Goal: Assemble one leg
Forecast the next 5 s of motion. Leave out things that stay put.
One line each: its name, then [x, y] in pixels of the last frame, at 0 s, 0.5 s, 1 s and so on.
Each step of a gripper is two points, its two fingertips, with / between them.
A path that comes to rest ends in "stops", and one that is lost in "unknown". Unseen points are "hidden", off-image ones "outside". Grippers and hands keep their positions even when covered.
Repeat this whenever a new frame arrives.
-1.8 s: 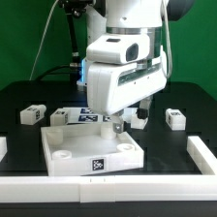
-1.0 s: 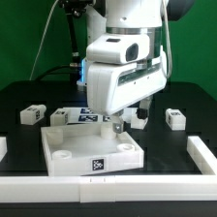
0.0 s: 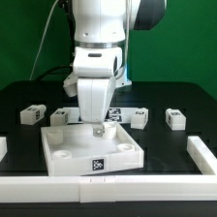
white square tabletop: [91, 149] [91, 149] [91, 149] [91, 149] [92, 150] [96, 151] [116, 152] [138, 155] [153, 158] stops
gripper: [99, 133]/[103, 119] [99, 132]/[93, 120] [95, 139]/[88, 125] [93, 140]/[87, 127] [90, 134]/[90, 133] [90, 134]/[90, 133] [119, 136]/[118, 135] [146, 139]/[146, 138] [151, 141]/[151, 140] [154, 147]/[148, 135] [155, 147]/[150, 133]

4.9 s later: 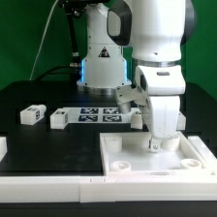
white table leg with tags: [176, 119] [176, 119] [176, 119] [176, 119] [176, 119] [176, 119] [176, 119] [176, 119] [176, 119] [176, 117] [177, 105]
gripper: [154, 148]/[148, 134] [161, 121]/[162, 110] [160, 118]/[170, 109] [159, 113]/[186, 110] [160, 112]/[189, 111] [163, 108]/[191, 108] [159, 114]/[187, 114] [163, 120]/[190, 119] [171, 119]/[183, 119] [171, 119]/[183, 119] [171, 102]/[184, 102]

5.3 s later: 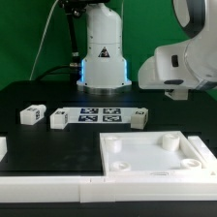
white table leg with tags: [178, 92] [186, 93] [194, 95] [189, 99] [189, 100] [196, 113] [198, 119] [191, 132] [195, 136] [192, 139] [190, 142]
gripper: [172, 89]/[185, 89] [175, 94]/[188, 94] [187, 89]/[201, 88] [181, 92]/[195, 90] [181, 93]/[195, 91] [190, 108]/[205, 105] [188, 109]/[204, 107] [181, 123]/[196, 121] [186, 126]/[201, 124] [185, 135]/[200, 133] [179, 136]/[205, 132]

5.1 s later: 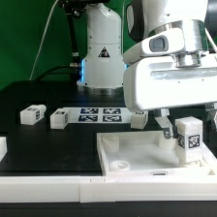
white table leg with tags: [189, 142] [189, 142] [190, 142] [190, 142] [191, 142] [192, 143] [193, 142] [194, 143] stops
gripper: [176, 137]/[207, 132] [175, 129]/[209, 124] [175, 129]/[209, 122] [175, 131]/[204, 124] [182, 130]/[198, 126] [184, 128]/[203, 129] [187, 125]/[203, 130] [181, 126]/[209, 133] [177, 131]/outside [180, 134]/[215, 126] [187, 132]/[205, 129]

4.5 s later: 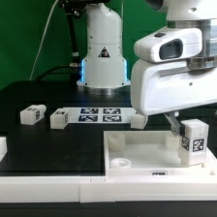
gripper: [180, 134]/[215, 126] [187, 132]/[205, 129] [184, 130]/[204, 131] [188, 128]/[204, 133] [183, 125]/[215, 135] [178, 131]/outside [179, 137]/[215, 129] [188, 136]/[206, 131] [182, 134]/[202, 134] [181, 133]/[198, 137] [177, 130]/[202, 139]

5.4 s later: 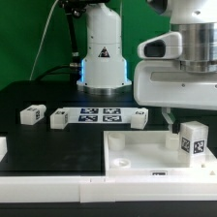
white square tabletop: [154, 156] [154, 156] [154, 156] [154, 156] [154, 156] [154, 156] [154, 156] [154, 156] [154, 156] [150, 155] [144, 154]
white table leg with tags: [193, 145] [193, 145] [192, 145] [192, 145] [193, 145] [193, 145] [194, 145] [193, 145] [192, 145] [187, 146] [180, 146]
gripper: [180, 132]/outside [177, 138]/[215, 132] [186, 136]/[204, 134] [183, 135]/[202, 136] [184, 133]/[200, 138] [175, 132]/[210, 140] [181, 136]/outside [179, 141]/[211, 131] [187, 138]/[202, 134] [183, 136]/[203, 136] [167, 133]/[184, 138]

